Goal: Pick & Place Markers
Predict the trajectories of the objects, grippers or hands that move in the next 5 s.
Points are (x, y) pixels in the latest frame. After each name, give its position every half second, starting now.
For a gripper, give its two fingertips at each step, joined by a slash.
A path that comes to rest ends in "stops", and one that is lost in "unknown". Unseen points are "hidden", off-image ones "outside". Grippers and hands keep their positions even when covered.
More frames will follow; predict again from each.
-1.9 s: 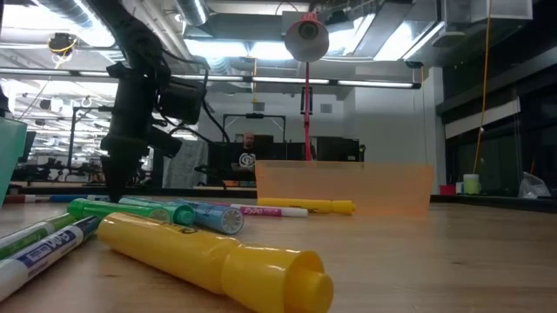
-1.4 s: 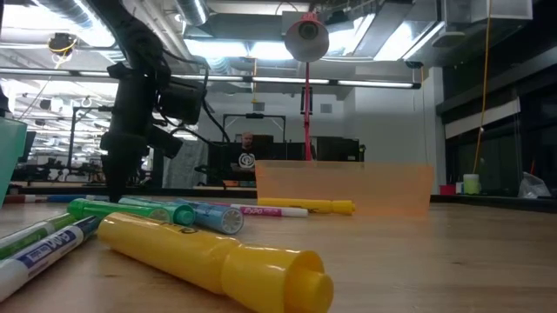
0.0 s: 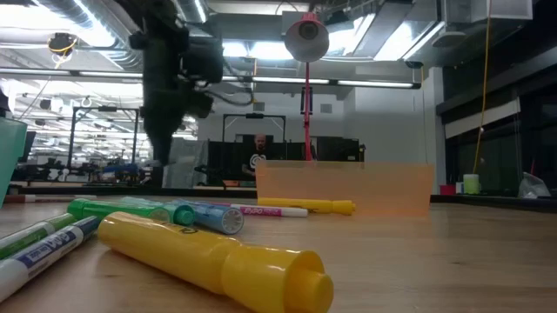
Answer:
dark blue capped marker: (154, 163) (200, 130) (249, 100) (273, 109) (298, 118) (308, 131) hidden hidden hidden hidden hidden
robot's left gripper: (166, 164)/(166, 164) (224, 121)/(224, 121) (263, 92)/(263, 91) (291, 70)/(292, 69) (311, 98)/(312, 97) (316, 124)/(319, 121) (313, 111)/(318, 103) (261, 79)/(263, 73) (220, 100)/(220, 100) (171, 135)/(171, 135) (113, 152)/(113, 152)

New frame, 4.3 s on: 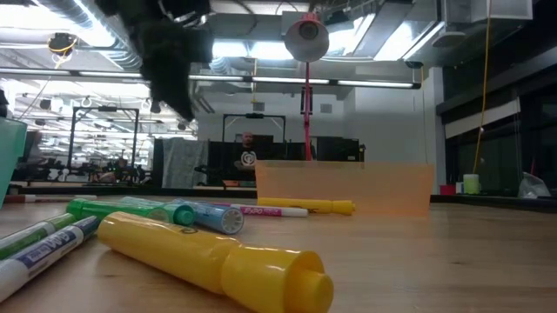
dark red capped marker: (49, 199) (49, 199) (49, 199) (49, 199) (49, 199) (49, 199) (49, 199) (49, 199) (49, 199) (47, 199) (70, 191)
robot's left gripper: (193, 120)/(193, 120) (130, 150)/(130, 150) (77, 152)/(77, 152) (77, 151)/(82, 152) (80, 152)/(96, 155) (75, 167)/(93, 169) (65, 182)/(83, 184) (57, 199)/(73, 201) (58, 201)/(72, 203) (63, 202)/(66, 203) (66, 202)/(68, 203)

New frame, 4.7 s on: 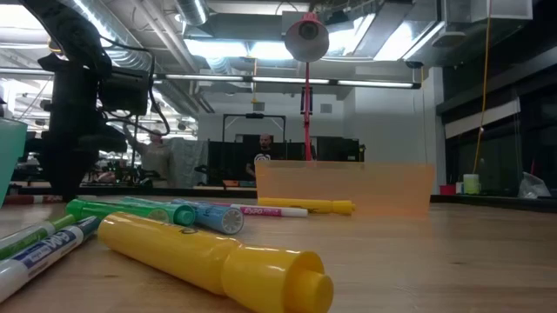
dark red capped marker: (46, 199) (86, 185) (138, 161) (226, 103) (262, 81) (298, 84) (311, 106) (307, 123) (310, 154) hidden hidden
robot's left gripper: (64, 203)/(65, 203) (86, 195)/(88, 195) (160, 159)/(161, 159) (237, 89)/(238, 88) (269, 68)/(270, 66) (310, 71)/(311, 69) (323, 89)/(324, 89) (318, 113)/(318, 112) (321, 146)/(322, 145) (321, 146)/(323, 145) (318, 109)/(319, 106)

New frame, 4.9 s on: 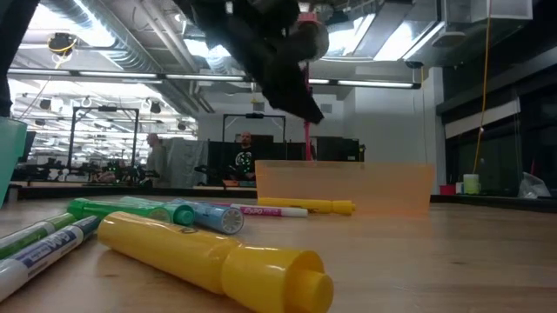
robot's left gripper: (320, 121)/(322, 118) (293, 76)/(292, 69) (224, 80)/(219, 67) (212, 91)/(216, 78) (198, 109)/(208, 100) (190, 142)/(200, 137) (181, 147)/(190, 143) (182, 152)/(192, 149) (173, 169)/(189, 168) (170, 189)/(183, 193) (171, 190)/(186, 192)

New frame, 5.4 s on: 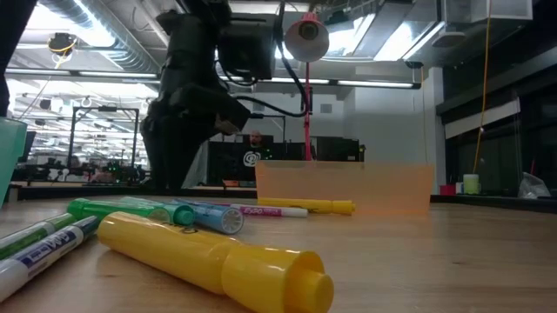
light blue capped white marker: (146, 203) (146, 203) (146, 203) (146, 203) (146, 203) (146, 203) (146, 203) (146, 201) (158, 180) (217, 125) (267, 95)
robot's left gripper: (164, 188)/(177, 189) (172, 145)/(182, 139) (161, 164)/(177, 158) (157, 195)/(175, 195) (153, 209)/(169, 213) (152, 211)/(161, 212) (149, 211)/(151, 212) (149, 212)/(151, 212) (161, 186)/(163, 186) (232, 121)/(234, 121) (274, 92)/(275, 91)

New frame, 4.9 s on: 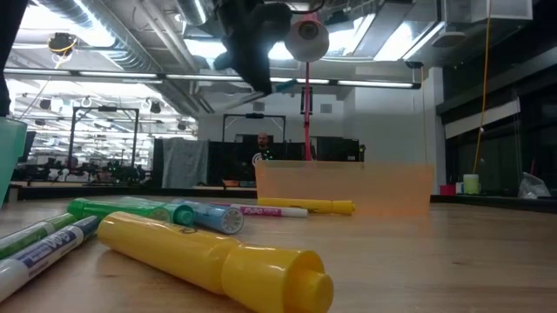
light blue capped white marker: (256, 96) (309, 95) (328, 134) (325, 154) (323, 162) (323, 163) hidden hidden hidden hidden hidden
robot's left gripper: (266, 94)/(267, 94) (313, 92)/(315, 91) (332, 131)/(333, 130) (329, 158)/(329, 158) (326, 162)/(328, 162) (324, 157)/(327, 157) (325, 113)/(327, 111) (311, 82)/(310, 79) (255, 64)/(242, 56) (257, 66)/(237, 51) (267, 77)/(250, 62)

